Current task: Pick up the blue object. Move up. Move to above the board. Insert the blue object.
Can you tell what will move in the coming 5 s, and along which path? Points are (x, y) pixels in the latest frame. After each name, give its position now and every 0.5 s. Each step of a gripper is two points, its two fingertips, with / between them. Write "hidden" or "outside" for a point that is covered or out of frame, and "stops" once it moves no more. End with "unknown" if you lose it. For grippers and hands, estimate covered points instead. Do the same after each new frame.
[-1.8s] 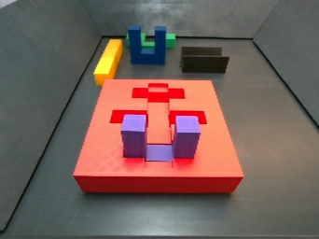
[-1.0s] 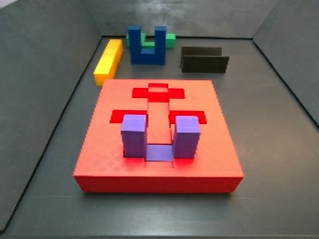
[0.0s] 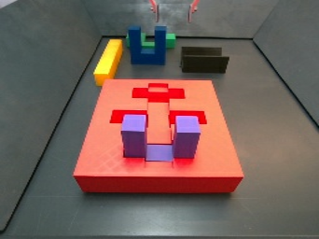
blue U-shaped block: (148, 46) (148, 46) (148, 46) (147, 47) (147, 47) (147, 47) (148, 47) (148, 46) (149, 46) (150, 38) (149, 12)
gripper: (188, 20)/(158, 20) (185, 22)/(154, 22) (179, 27)/(149, 27) (174, 37)/(145, 36) (177, 37)/(147, 36) (177, 38)/(147, 37) (169, 37)/(155, 37) (168, 37)/(155, 36) (169, 37)/(155, 36) (170, 36)/(157, 35) (171, 13)/(157, 13)

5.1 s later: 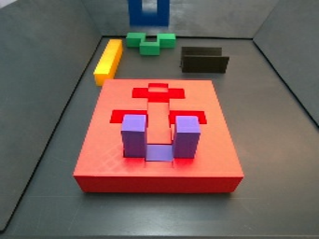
blue U-shaped block: (149, 4) hidden hidden hidden hidden (160, 0) (177, 0) (189, 11) (189, 32) (189, 50) (179, 52)
gripper: outside outside outside outside outside outside outside outside (225, 18)/(203, 17) (222, 38)/(200, 37) (212, 39)/(191, 38)

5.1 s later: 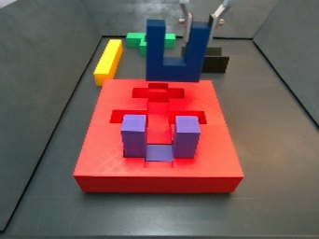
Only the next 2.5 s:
blue U-shaped block: (176, 52) (174, 59) (166, 63) (160, 67) (160, 70) (160, 73)
gripper: (208, 40)/(186, 39) (205, 45)/(184, 45) (195, 49)/(174, 48) (191, 55)/(170, 54) (187, 60)/(166, 59) (191, 63)/(170, 62)

